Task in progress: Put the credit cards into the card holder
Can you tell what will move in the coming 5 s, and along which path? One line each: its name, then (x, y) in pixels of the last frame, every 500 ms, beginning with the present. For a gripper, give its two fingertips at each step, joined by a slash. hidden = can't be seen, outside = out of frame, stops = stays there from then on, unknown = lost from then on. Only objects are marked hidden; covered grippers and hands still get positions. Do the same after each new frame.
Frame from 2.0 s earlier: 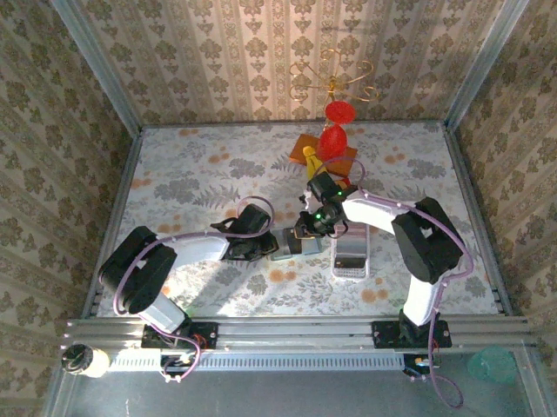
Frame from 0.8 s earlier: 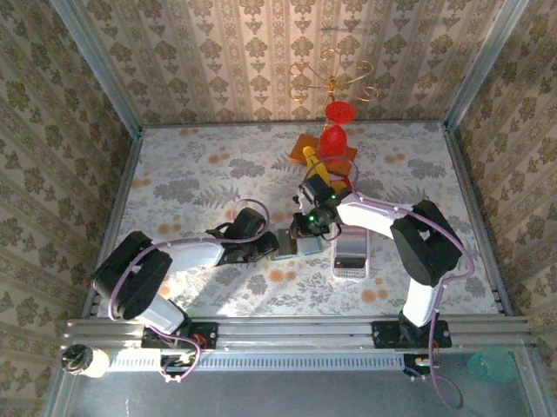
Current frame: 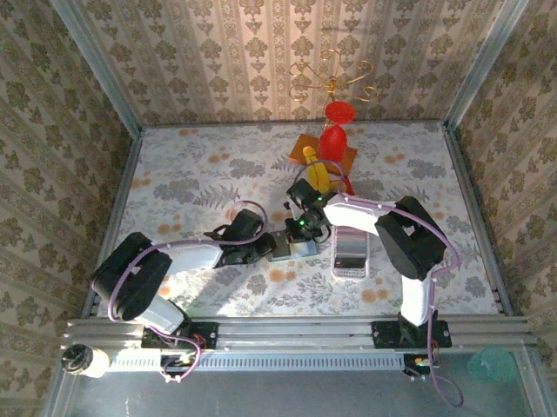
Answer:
blue-green card holder: (292, 244) (292, 244) (292, 244) (292, 244) (293, 244) (294, 244) (294, 244) (292, 245) (279, 247) stops
black credit card: (280, 244) (280, 244) (280, 244) (279, 244) (279, 244) (279, 244) (279, 244) (278, 245) (265, 248) (264, 248) hidden
robot's left gripper: (267, 249)/(274, 245) (267, 249)/(274, 244) (268, 249)/(275, 246) (268, 249)/(274, 246) (268, 249)/(274, 246) (268, 249)/(274, 246) (268, 249)/(274, 246) (267, 249)/(273, 246) (253, 251)/(259, 248) (240, 253)/(246, 249) (231, 250)/(237, 246)
robot's right gripper: (291, 242)/(291, 242) (288, 243)/(290, 242) (301, 239)/(309, 238) (298, 242)/(308, 242) (296, 243)/(305, 244) (302, 245)/(310, 246) (296, 243)/(305, 245) (284, 244)/(291, 246) (275, 244)/(284, 247) (261, 243)/(272, 245) (256, 247)/(267, 249)

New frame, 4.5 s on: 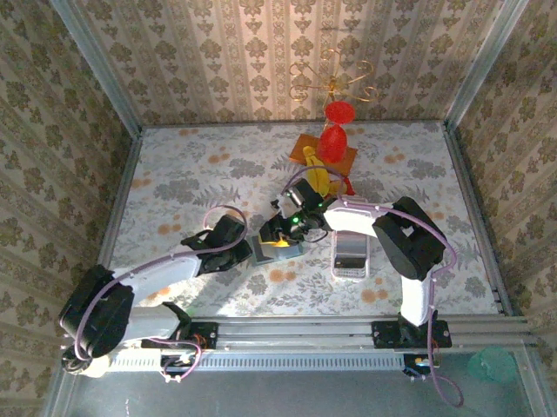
black credit card: (350, 262) (350, 262) (350, 262) (350, 262) (350, 262) hidden hidden hidden hidden (343, 251) (320, 232)
robot's left gripper: (240, 253)/(246, 249) (231, 250)/(237, 246) (235, 248)/(243, 243) (245, 237)/(254, 233) (248, 241)/(257, 237) (250, 242)/(259, 238) (252, 242)/(260, 239) (251, 243)/(259, 240) (251, 244)/(259, 241) (247, 248)/(257, 243) (250, 249)/(264, 243)
robot's right gripper: (261, 243)/(271, 245) (256, 247)/(267, 249) (285, 212)/(299, 202) (343, 245)/(352, 216) (355, 263)/(356, 239) (349, 263)/(348, 245) (350, 258)/(349, 252) (351, 257)/(351, 254) (353, 255)/(353, 251) (350, 255)/(350, 255) (323, 221)/(323, 221)

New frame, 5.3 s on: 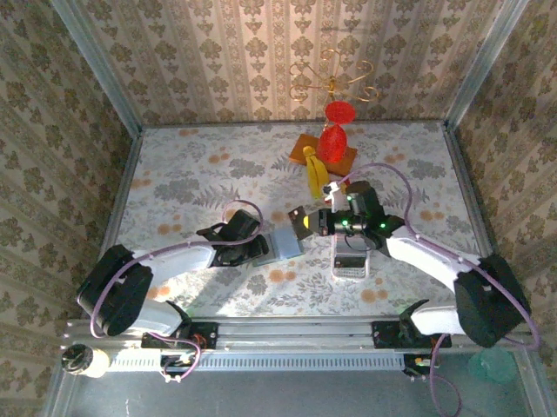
black credit card: (300, 222) (286, 238) (280, 239) (280, 239) (279, 240) (279, 239) (279, 237) (279, 237) (279, 243) stops
robot's right gripper: (305, 221)/(305, 221) (291, 236)/(291, 236) (285, 237)/(285, 237) (282, 236)/(282, 236) (286, 239)/(286, 239) (287, 239)/(287, 239) (287, 239)/(287, 239) (287, 235)/(287, 235) (282, 239)/(282, 239) (286, 248)/(286, 248) (285, 243)/(285, 243)

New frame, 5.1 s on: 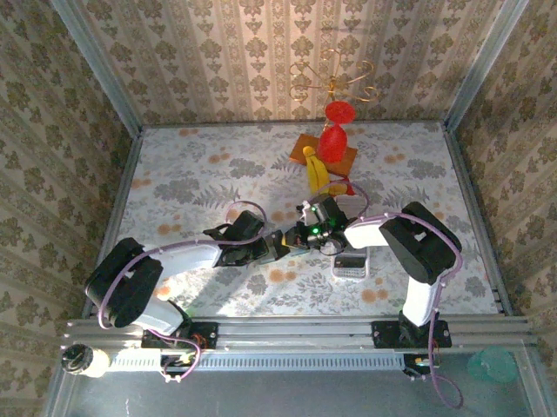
robot's left gripper: (258, 252)/(264, 249) (257, 252)/(264, 249) (257, 252)/(264, 248) (257, 252)/(264, 247) (257, 252)/(262, 249) (257, 252)/(262, 249) (256, 253)/(261, 250) (256, 253)/(261, 249) (253, 254)/(258, 250) (252, 253)/(252, 252) (252, 254)/(252, 254)
robot's right gripper: (285, 243)/(285, 243) (282, 241)/(282, 241) (278, 242)/(278, 242) (274, 243)/(281, 244) (277, 243)/(277, 243) (274, 242)/(278, 243) (272, 244)/(277, 245) (268, 246)/(274, 247) (269, 245)/(281, 245) (279, 240)/(279, 240) (277, 244)/(277, 244)

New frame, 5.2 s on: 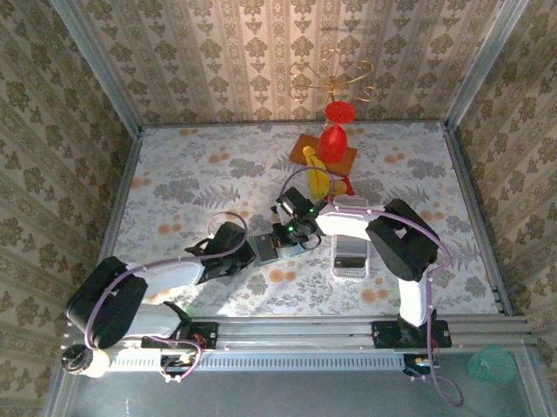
robot's left gripper: (252, 254)/(252, 254) (251, 254)/(251, 254) (246, 255)/(249, 252) (244, 256)/(250, 252) (245, 256)/(249, 252) (245, 255)/(250, 252) (245, 255)/(250, 252) (245, 256)/(250, 253) (246, 256)/(249, 253) (246, 255)/(249, 253) (239, 257)/(242, 254)
robot's right gripper: (275, 245)/(275, 245) (271, 240)/(273, 240) (289, 241)/(294, 240) (289, 246)/(297, 245) (292, 248)/(302, 246) (290, 242)/(301, 241) (288, 245)/(299, 243) (277, 246)/(289, 243) (266, 249)/(278, 246) (258, 247)/(269, 245) (252, 245)/(261, 243)

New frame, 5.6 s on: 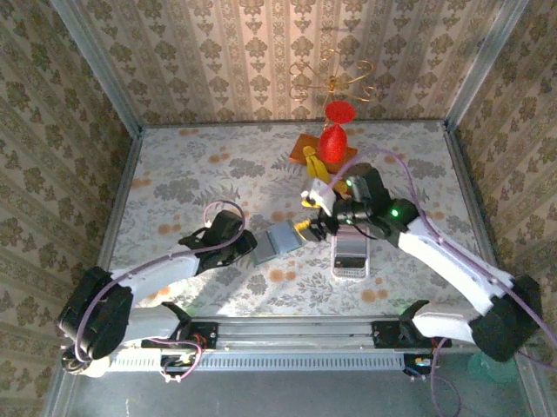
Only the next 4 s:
black credit card: (350, 262) (350, 262) (350, 262) (350, 262) hidden hidden hidden hidden (298, 222)
robot's left gripper: (243, 247)/(252, 241) (246, 251)/(260, 244) (247, 250)/(260, 243) (249, 249)/(261, 242) (249, 251)/(261, 244) (249, 251)/(261, 244) (249, 251)/(263, 243) (248, 253)/(263, 246) (248, 254)/(260, 248)
robot's right gripper: (296, 227)/(303, 205) (351, 264)/(350, 235) (351, 259)/(348, 233) (347, 258)/(345, 243) (349, 255)/(348, 247) (350, 253)/(349, 250) (349, 254)/(349, 254) (319, 225)/(319, 225) (293, 225)/(293, 225)

